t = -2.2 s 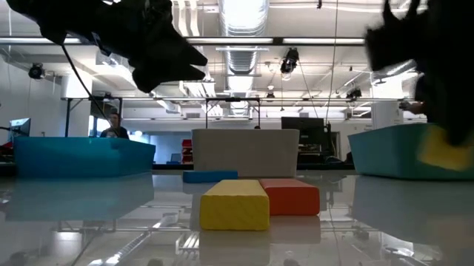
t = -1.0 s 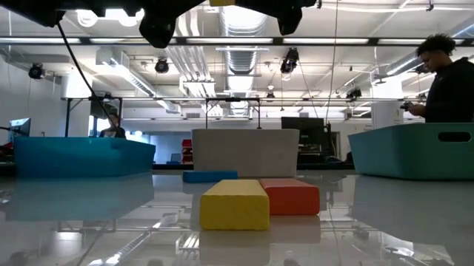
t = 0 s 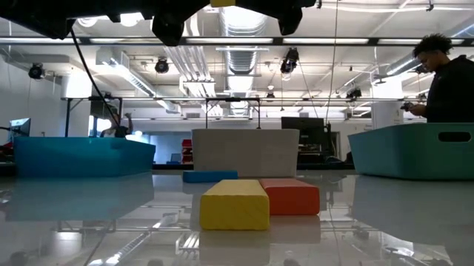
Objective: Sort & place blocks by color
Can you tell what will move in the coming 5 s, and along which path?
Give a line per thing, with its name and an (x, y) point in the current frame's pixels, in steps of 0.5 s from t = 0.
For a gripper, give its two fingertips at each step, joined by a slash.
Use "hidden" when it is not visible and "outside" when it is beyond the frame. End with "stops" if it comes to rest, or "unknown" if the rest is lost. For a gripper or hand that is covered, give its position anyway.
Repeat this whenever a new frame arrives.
yellow block: (223, 1) (210, 33) (158, 96) (110, 119) hidden hidden hidden hidden hidden hidden hidden
robot's left gripper: outside (222, 5)/outside (153, 104)/(158, 103) (108, 127)/(111, 128) (117, 148)/(112, 149) (126, 153)/(121, 156) (126, 153)/(121, 156) (126, 153)/(120, 156) (122, 143)/(113, 147) (153, 95)/(153, 98) (188, 66)/(189, 63)
robot's right gripper: outside outside/(238, 8) outside outside outside outside outside/(279, 0) outside/(279, 1) outside/(280, 2) (280, 5)/(278, 21) (277, 19)/(275, 33)

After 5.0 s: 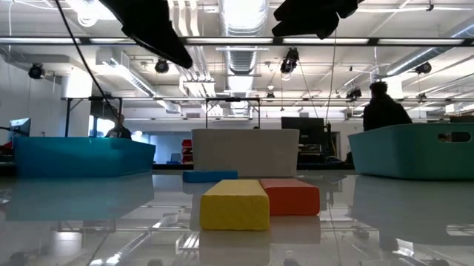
blue block: (210, 177) (210, 177) (210, 177) (212, 177) (213, 177) (225, 128) hidden hidden hidden hidden hidden
robot's left gripper: (188, 66)/(189, 63) (213, 113)/(217, 116) (204, 154)/(208, 163) (198, 168)/(203, 175) (196, 176)/(199, 179) (206, 141)/(207, 143) (231, 9)/(231, 3) outside outside outside outside
robot's right gripper: (277, 19)/(275, 33) (277, 20)/(275, 34) (277, 25)/(275, 38) (277, 26)/(275, 39) (277, 25)/(275, 40) (281, 28)/(278, 43) (280, 10)/(276, 28) outside outside outside outside

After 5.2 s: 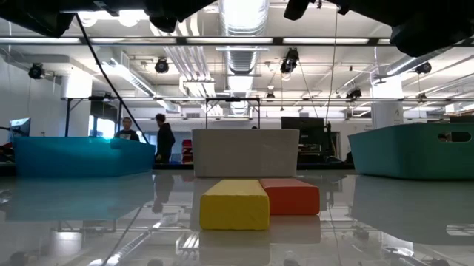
robot's left gripper: outside (195, 61)/(196, 57) (177, 18)/(178, 13) (164, 17)/(164, 13) (162, 27)/(163, 22) (167, 47)/(170, 40) (171, 57)/(175, 44) (185, 47)/(186, 27) (185, 50)/(186, 31) stops
robot's right gripper: outside (234, 8)/(236, 12) (243, 85)/(243, 88) (246, 134)/(246, 136) (243, 121)/(245, 125) (239, 77)/(237, 89) (266, 74)/(258, 88) (291, 41)/(275, 68) (300, 113)/(295, 117) (278, 150)/(278, 150) (283, 171)/(283, 171)

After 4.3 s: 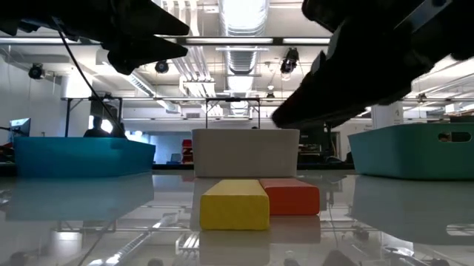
red block: (290, 197) (290, 197) (307, 195) (331, 193) (331, 193) (334, 192) (329, 192) (325, 152) (328, 77) (334, 70) (360, 86)
robot's right gripper: (280, 122)/(280, 122) (280, 160)/(280, 160) (320, 173)/(320, 173) (344, 148)/(332, 148) (369, 162)/(306, 144) (361, 185)/(299, 166) (350, 207)/(303, 196) (336, 176)/(311, 173) (324, 77)/(315, 81) (329, 69)/(326, 71) (357, 90)/(355, 90)

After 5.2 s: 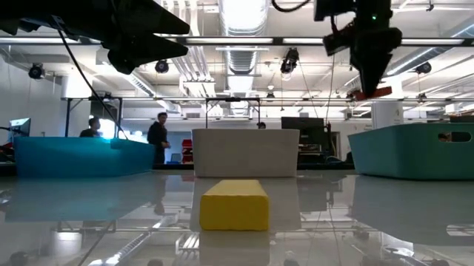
yellow block: (235, 205) (235, 205) (235, 205) (235, 205) (235, 205) (235, 205) (235, 205) (235, 198) (238, 193) (237, 179) (199, 131)
robot's left gripper: (185, 49)/(186, 30) (185, 49)/(186, 30) (185, 49)/(186, 30) (192, 28)/(190, 3) (206, 34)/(192, 4) (241, 79)/(189, 74) (258, 146)/(193, 149) (274, 170)/(207, 175) (269, 188)/(198, 192) (233, 190)/(222, 190) (198, 137)/(193, 137)
robot's right gripper: (368, 96)/(366, 96) (404, 136)/(404, 134) (405, 142)/(406, 139) (358, 100)/(360, 103) (341, 56)/(340, 60) (332, 47)/(331, 50) (330, 43)/(329, 47) (330, 43)/(329, 47) (330, 43)/(329, 47) (327, 44)/(326, 47) (314, 41)/(313, 44)

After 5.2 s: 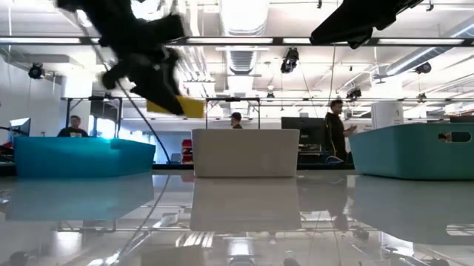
yellow block: (176, 106) (113, 110) hidden hidden hidden hidden hidden hidden hidden hidden hidden
robot's left gripper: (184, 113)/(182, 114) (102, 126)/(105, 127) (82, 147)/(87, 148) (94, 136)/(104, 137) (142, 73)/(136, 71) (122, 72)/(115, 70) (114, 73)/(108, 70) (116, 70)/(111, 66) (116, 77)/(111, 73) stops
robot's right gripper: (313, 38)/(312, 41) (312, 38)/(311, 41) (313, 38)/(311, 41) (308, 40)/(307, 43) (304, 46)/(303, 49) (327, 68)/(327, 68) (344, 66)/(344, 66) (355, 59)/(354, 60) (365, 42)/(365, 42) (390, 23)/(389, 23) (393, 10)/(393, 10)

